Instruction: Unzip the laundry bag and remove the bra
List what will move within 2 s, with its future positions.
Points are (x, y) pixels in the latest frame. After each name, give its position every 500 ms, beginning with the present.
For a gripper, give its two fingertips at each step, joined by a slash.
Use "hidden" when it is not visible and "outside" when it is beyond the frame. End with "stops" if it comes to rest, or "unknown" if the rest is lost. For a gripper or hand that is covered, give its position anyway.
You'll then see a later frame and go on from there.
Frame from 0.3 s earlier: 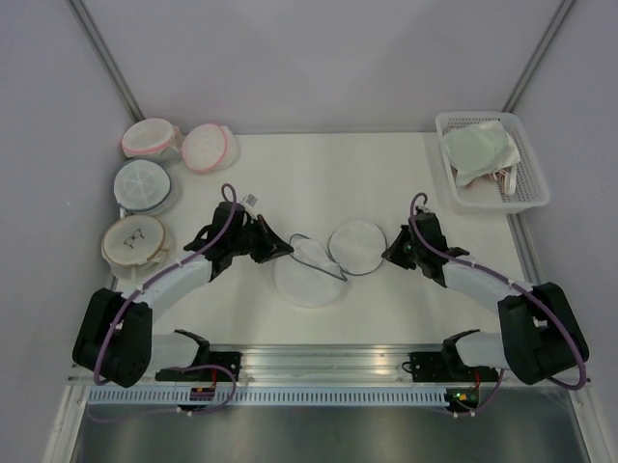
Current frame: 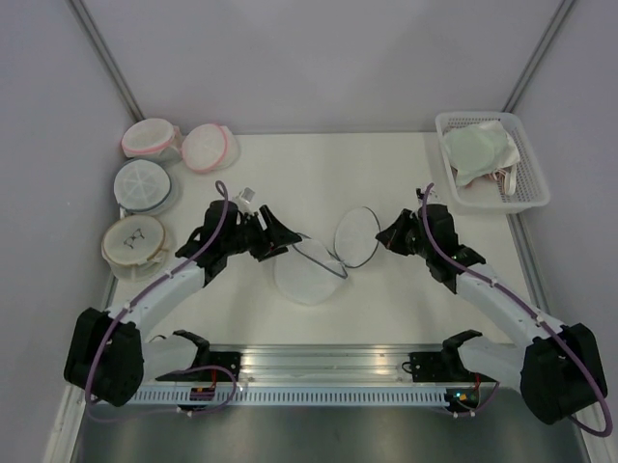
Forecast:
white mesh laundry bag with grey trim: (326, 258) (305, 266) (274, 280) stops
robot's left gripper: (288, 247)/(300, 238) (247, 241)/(263, 230) (238, 264)/(253, 251) (231, 265)/(245, 254) (226, 270)/(237, 261)
robot's right gripper: (378, 236)/(378, 236) (317, 245)/(317, 245) (259, 315)/(274, 293) (279, 279)/(306, 262) (276, 282)/(307, 271)

